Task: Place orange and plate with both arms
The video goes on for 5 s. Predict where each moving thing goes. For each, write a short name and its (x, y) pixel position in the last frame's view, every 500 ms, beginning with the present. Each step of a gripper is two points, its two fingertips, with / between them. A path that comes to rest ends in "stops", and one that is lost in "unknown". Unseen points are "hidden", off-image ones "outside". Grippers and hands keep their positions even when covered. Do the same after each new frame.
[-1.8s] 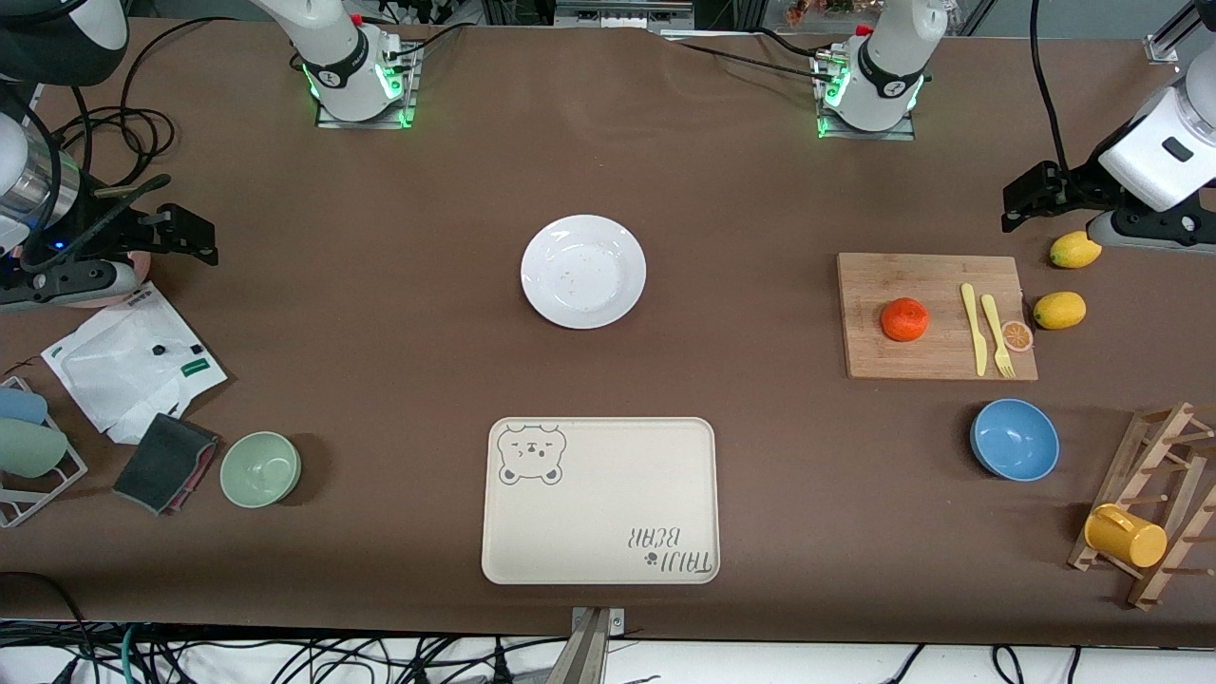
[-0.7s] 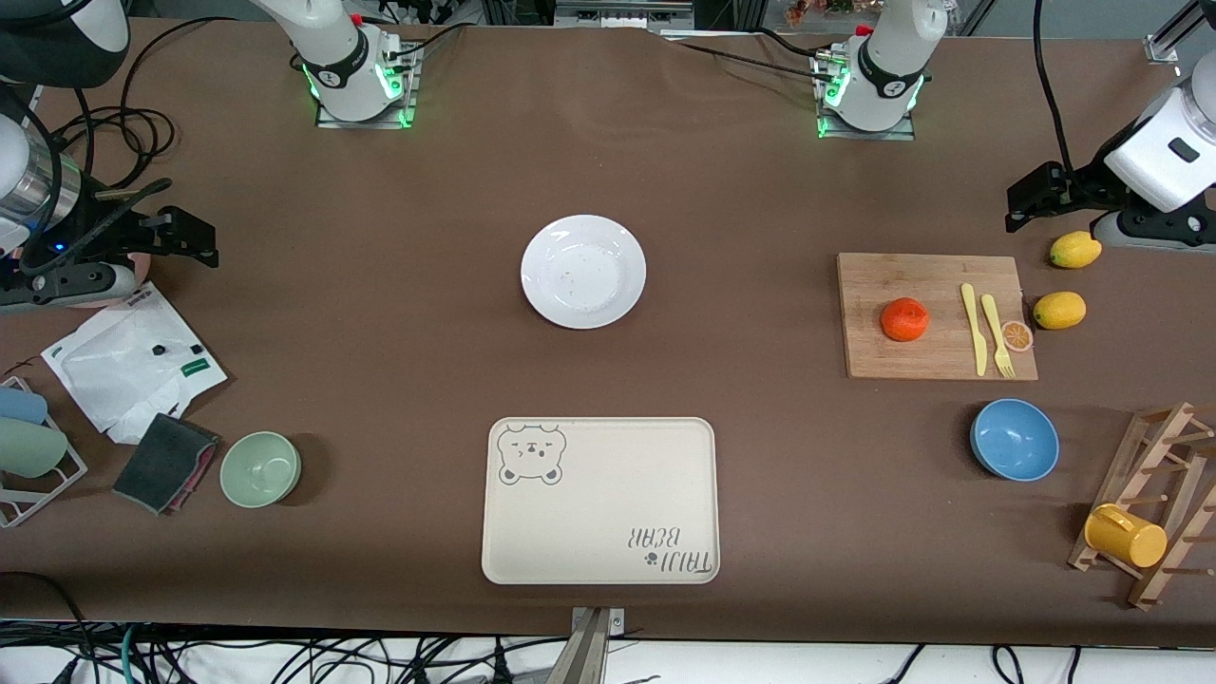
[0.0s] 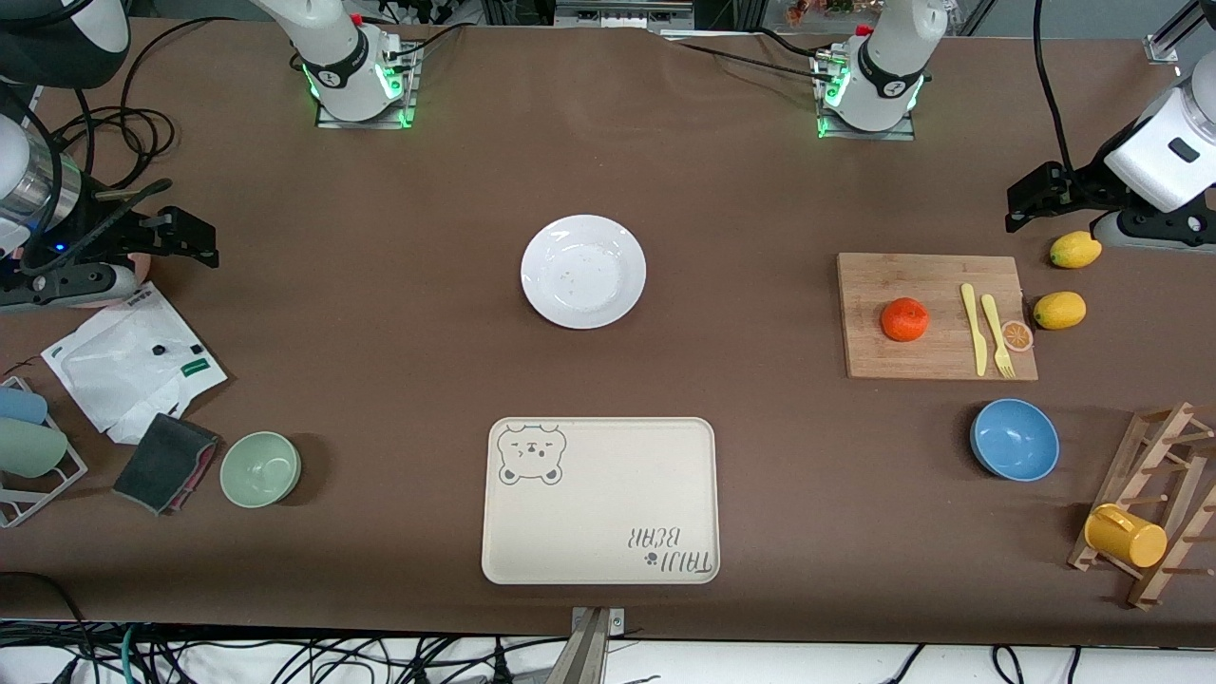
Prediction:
robot's left gripper: (1011, 225)/(1088, 232) (1011, 225)/(1088, 232) (1011, 225)/(1088, 231) (1010, 223)/(1087, 230) (995, 223)/(1068, 230) (959, 267)/(1025, 273) (916, 296)/(974, 301) (898, 310)/(951, 315) (888, 315)/(940, 321) (879, 316)/(929, 323) (877, 317)/(926, 324)

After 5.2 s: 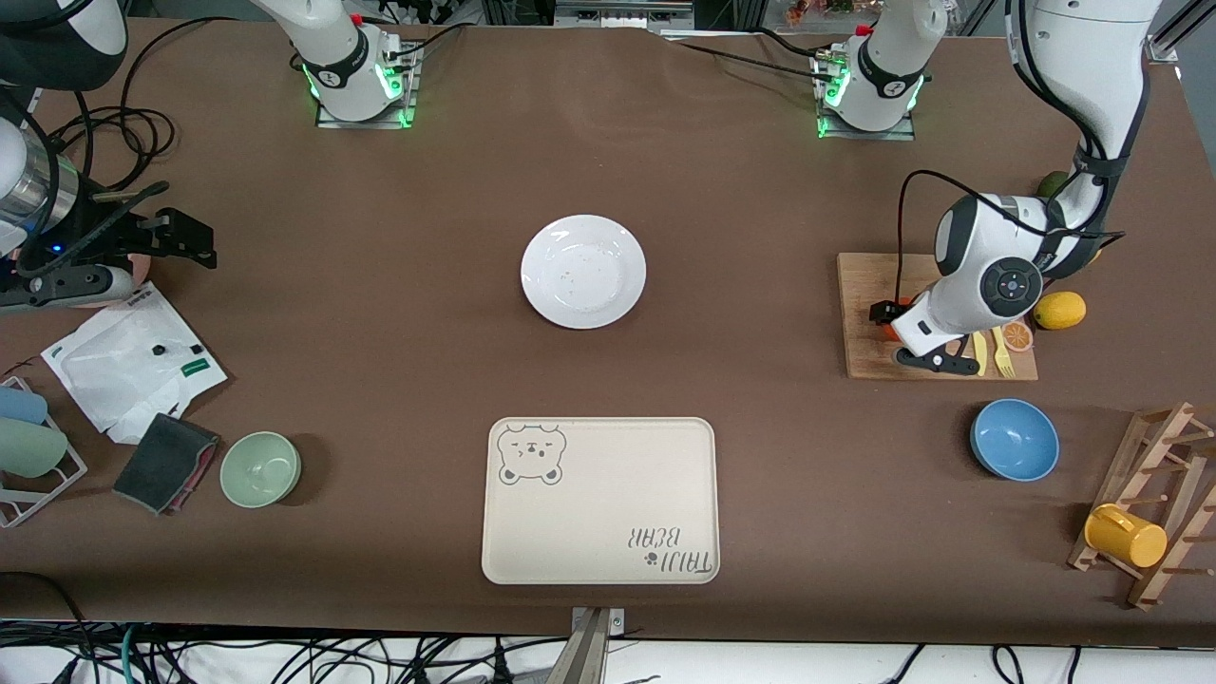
orange: (904, 319) (892, 316) (880, 314) hidden hidden hidden hidden (589, 276) stops
robot's left gripper: (879, 319)/(928, 327) (885, 321)/(926, 327) (856, 316)/(901, 322) (719, 289)/(765, 283) (600, 275)/(640, 260) (570, 279)/(606, 264) (566, 290)/(610, 270) (648, 313)/(701, 291) (808, 307)/(875, 303) (954, 260)/(1029, 269) (1014, 252)/(1091, 260)
robot's right gripper: (131, 268)/(208, 259) (131, 268)/(208, 259) (131, 268)/(207, 259) (130, 268)/(207, 259) (127, 268)/(204, 259) (122, 268)/(199, 260) (122, 268)/(198, 260) (129, 268)/(205, 259) (213, 280)/(279, 267) (346, 299)/(398, 282) (451, 303)/(490, 285)

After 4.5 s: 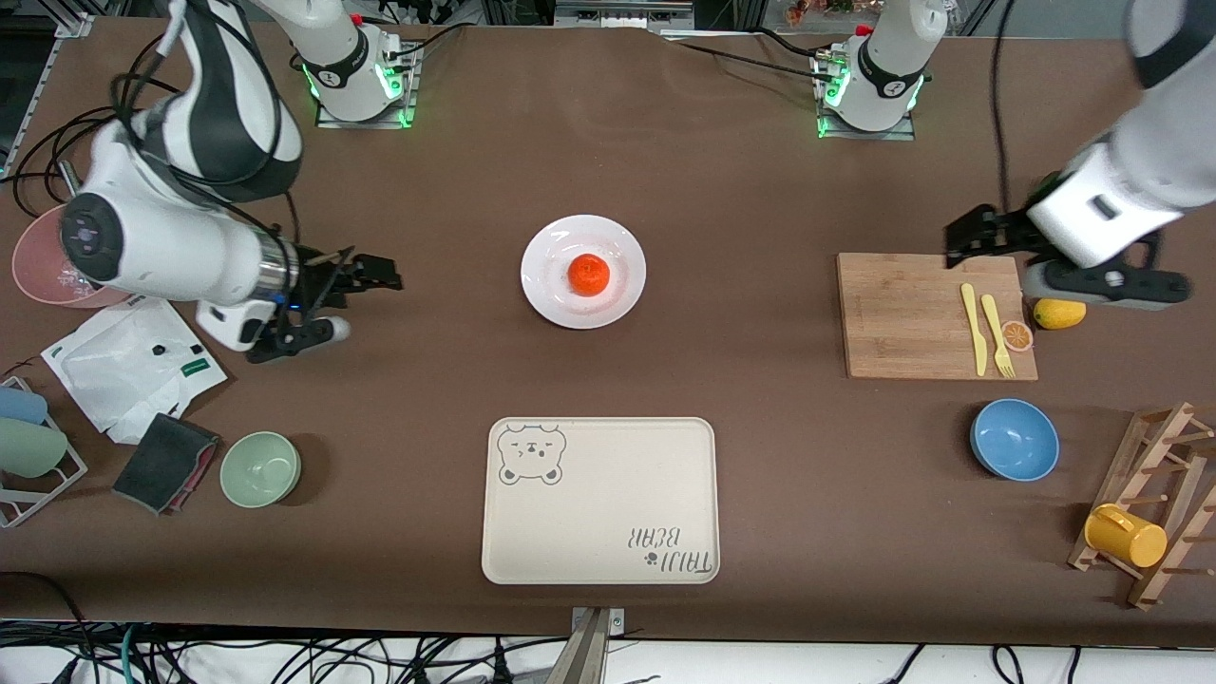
orange: (589, 276) (589, 276) (589, 276) (589, 276) (589, 276) (589, 276) (589, 276) (590, 274) (593, 275) (599, 284) (607, 326)
white plate: (583, 272) (583, 272) (583, 272) (583, 272) (583, 272) (583, 272) (583, 272) (585, 270) (587, 270) (590, 271) (597, 306)
robot's left gripper: (952, 260)/(1027, 270) (1014, 252)/(1091, 261) (1007, 234)/(1084, 243) (1006, 231)/(1083, 239) (1006, 229)/(1083, 238) (1009, 224)/(1086, 233) stops
robot's right gripper: (345, 299)/(397, 282) (450, 303)/(489, 285) (483, 304)/(511, 286) (510, 295)/(538, 278) (516, 300)/(541, 282) (522, 295)/(545, 281) (531, 294)/(551, 281) (538, 292)/(551, 283) (543, 290)/(549, 286) (547, 287)/(548, 287) (548, 299)/(549, 298)

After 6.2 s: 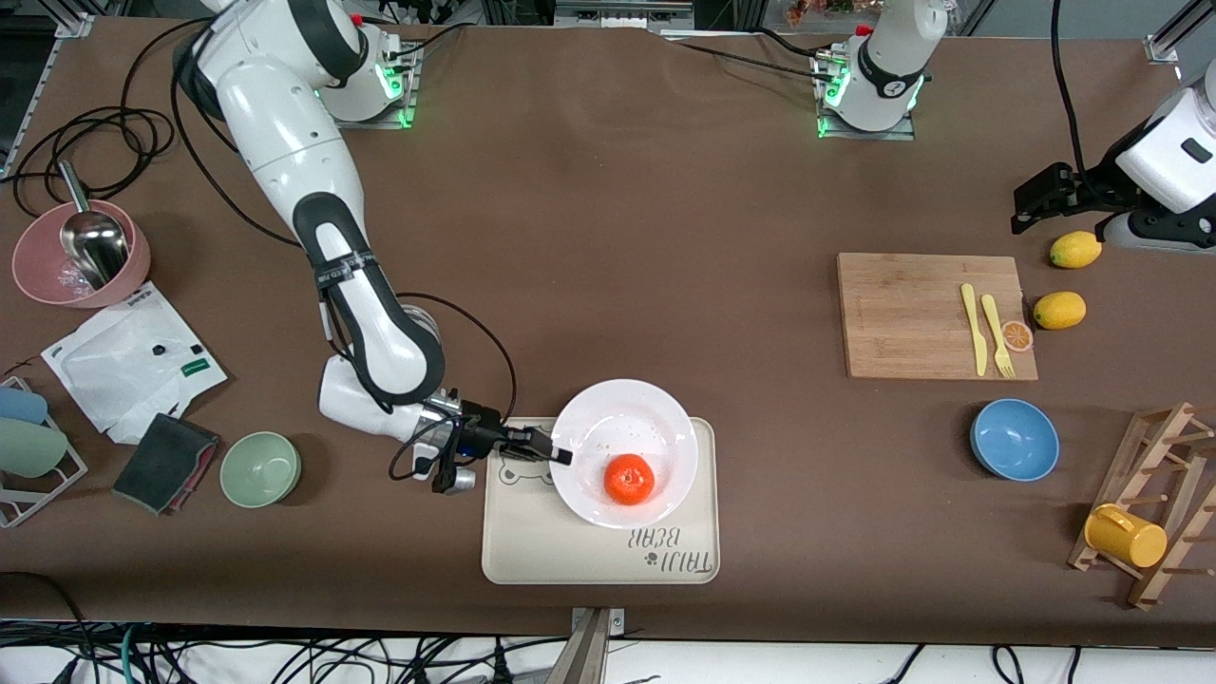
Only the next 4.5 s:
robot's right gripper: (569, 457)/(570, 457) (562, 478)/(563, 478) (558, 478)/(559, 478) (557, 475)/(561, 473) (538, 477)/(553, 470) (491, 438)/(512, 423) (386, 364)/(419, 344) (277, 306)/(337, 282) (231, 296)/(295, 275) (185, 275)/(254, 256)

